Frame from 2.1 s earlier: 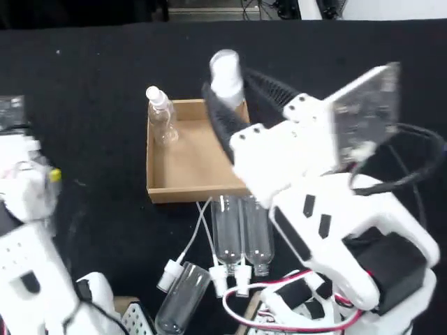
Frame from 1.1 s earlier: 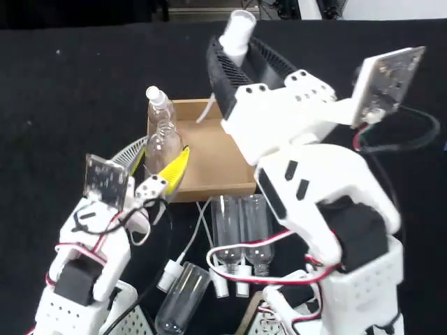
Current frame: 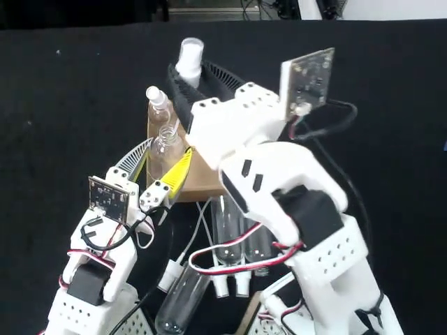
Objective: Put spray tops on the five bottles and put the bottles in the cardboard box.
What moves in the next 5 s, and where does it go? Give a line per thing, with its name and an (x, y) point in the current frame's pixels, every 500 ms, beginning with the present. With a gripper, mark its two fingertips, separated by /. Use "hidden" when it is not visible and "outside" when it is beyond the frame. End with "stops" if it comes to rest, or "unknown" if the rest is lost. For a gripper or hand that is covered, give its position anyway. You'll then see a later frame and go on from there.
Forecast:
white spray top: (189, 68) (179, 95) (169, 122) (168, 125) (169, 121) (171, 104) (171, 100) (168, 101) (166, 103) (164, 105) (141, 105)
clear plastic bottle: (167, 155) (167, 156) (167, 156) (168, 153) (170, 149) (170, 132) (170, 129) (167, 128) (166, 129) (165, 130) (143, 131)
left gripper: (153, 138)/(191, 147) (153, 139)/(191, 148) (154, 139)/(191, 148) (155, 136)/(192, 144) (157, 131)/(193, 140) (158, 116)/(194, 123) (158, 114)/(192, 120) (156, 112)/(189, 118) (154, 113)/(188, 119) (152, 114)/(187, 120) (129, 116)/(166, 119)
right gripper: (171, 65)/(203, 61) (213, 77)/(245, 73) (254, 88)/(287, 85) (273, 108)/(296, 104) (286, 129)/(297, 125) (291, 137)/(298, 133) stops

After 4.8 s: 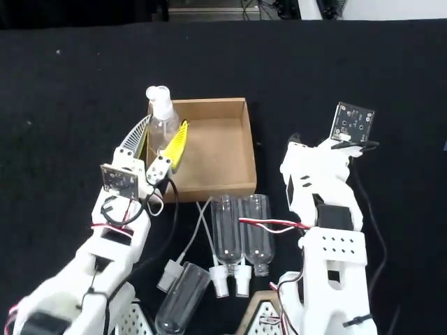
white spray top: (163, 106) (108, 103) hidden hidden hidden hidden hidden hidden hidden hidden hidden
clear plastic bottle: (164, 131) (112, 131) (54, 138) (5, 148) (0, 161) (0, 166) (1, 170) stops
left gripper: (151, 114)/(186, 121) (96, 119)/(136, 117) (43, 133)/(71, 123) (0, 151)/(13, 133) (0, 168)/(2, 147) (0, 172)/(3, 151) (0, 175)/(6, 154) (0, 173)/(9, 150) (0, 170)/(7, 147) (0, 171)/(9, 148) (0, 171)/(12, 149)

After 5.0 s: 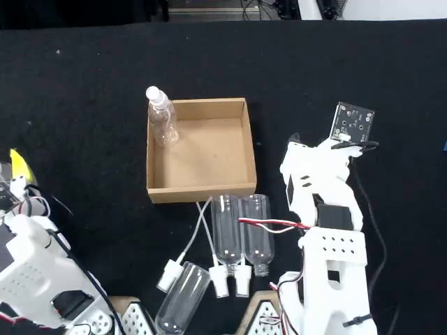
white spray top: hidden hidden (13, 137) (67, 118) (103, 111) (128, 113) (152, 115) (164, 119) (166, 122) stops
clear plastic bottle: (2, 172) (3, 172) (29, 147) (88, 135) (123, 131) (142, 133) (161, 135) (170, 139) (171, 143) stops
left gripper: (0, 171)/(12, 149) (0, 172)/(9, 154) (3, 140)/(36, 123) (60, 123)/(101, 109) (97, 116)/(139, 107) (121, 117)/(161, 113) (145, 118)/(183, 119) (156, 123)/(192, 126) (159, 127)/(192, 131) (160, 128)/(194, 133) (161, 128)/(198, 135)

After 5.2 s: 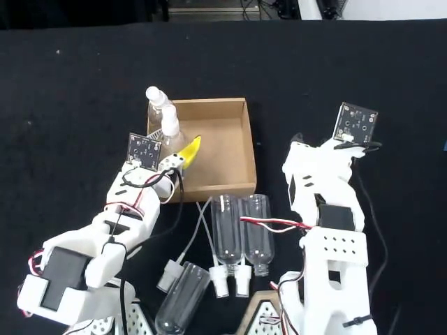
white spray top: (170, 124) (167, 135) (167, 135) (167, 136) (168, 139) (169, 139) (170, 139) (170, 139) (170, 139) hidden hidden
clear plastic bottle: (172, 147) (172, 157) (172, 157) (173, 158) (175, 161) (175, 161) (176, 161) (176, 161) (176, 161) (176, 161) (175, 158)
left gripper: (161, 128)/(200, 136) (161, 128)/(204, 137) (159, 128)/(203, 134) (156, 133)/(201, 139) (152, 145)/(198, 150) (150, 151)/(194, 156) (154, 169)/(184, 174) (158, 179)/(179, 184) (162, 176)/(181, 181) (170, 174)/(185, 177) (171, 171)/(186, 174)

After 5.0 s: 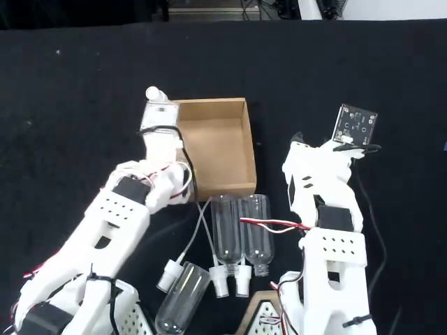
white spray top: hidden (166, 125) (164, 119) (163, 117) stops
clear plastic bottle: (175, 158) (172, 148) (169, 143) (168, 141) (168, 141) (168, 140) (166, 138) (167, 142) stops
left gripper: (171, 171)/(186, 174) (168, 163)/(184, 167) (166, 157)/(182, 160) (166, 155)/(181, 158) (165, 153)/(182, 156) (163, 151)/(180, 154) (161, 148)/(178, 151) (155, 153)/(172, 156) (153, 179)/(169, 181) (172, 255)/(189, 258) (177, 281)/(205, 293)
right gripper: (294, 137)/(300, 133) (294, 137)/(300, 133) (296, 137)/(302, 133) (297, 137)/(303, 133) (297, 137)/(303, 133) (297, 137)/(303, 133) (297, 137)/(303, 133) (297, 137)/(303, 133) (299, 137)/(305, 133) (308, 137)/(314, 135) (340, 163)/(346, 161)

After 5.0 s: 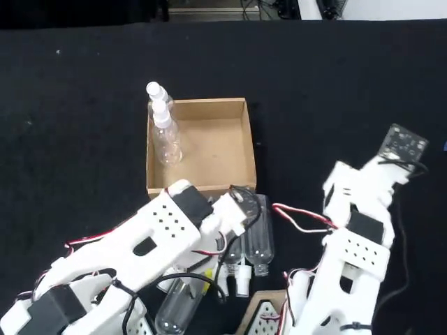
clear plastic bottle: (182, 301) (182, 301) (182, 305) (182, 309) (177, 304) (180, 278) (154, 252) (108, 231) (62, 219) (57, 215) (54, 216)
left gripper: (177, 281)/(205, 293) (175, 279)/(205, 292) (173, 288)/(203, 303) (172, 293)/(200, 308) (168, 286)/(196, 301) (172, 255)/(203, 267) (140, 229)/(173, 232) (87, 214)/(118, 204) (37, 221)/(63, 193) (29, 224)/(63, 187) (5, 227)/(28, 192)

